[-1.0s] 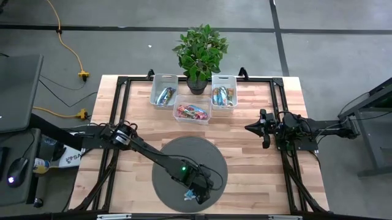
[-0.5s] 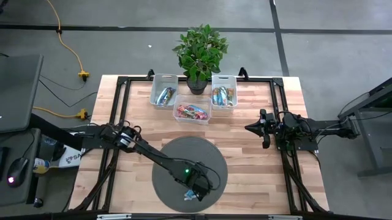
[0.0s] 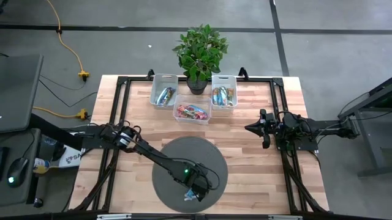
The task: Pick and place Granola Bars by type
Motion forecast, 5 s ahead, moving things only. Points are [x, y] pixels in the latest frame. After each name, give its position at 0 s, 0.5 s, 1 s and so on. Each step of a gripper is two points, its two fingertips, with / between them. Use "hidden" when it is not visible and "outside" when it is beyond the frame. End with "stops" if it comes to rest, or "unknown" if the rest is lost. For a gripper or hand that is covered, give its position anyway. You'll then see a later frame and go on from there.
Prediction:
blue-wrapped granola bar: [191, 192] [195, 189] [200, 185] [198, 165] [176, 139] [162, 112] [161, 95] stops
robot's left gripper: [194, 180]/[198, 185] [195, 182]/[196, 183] [204, 181]/[204, 182] [205, 155]/[206, 156] [181, 130]/[182, 131] [165, 105]/[166, 105] [165, 84]/[166, 85] [164, 79]/[165, 79] [165, 91]/[166, 91] stops

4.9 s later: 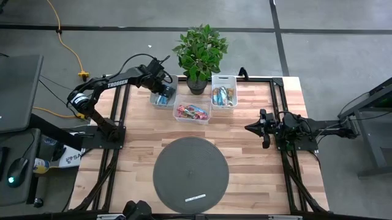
robot's left gripper: [163, 92]/[166, 93] [165, 89]/[169, 91] [167, 89]/[170, 92] [164, 121]/[164, 122] [163, 137]/[163, 137] [153, 137]/[153, 137] [141, 139]/[141, 139] [143, 148]/[143, 148] [147, 152]/[147, 152] [154, 141]/[154, 141] [153, 141]/[153, 141]

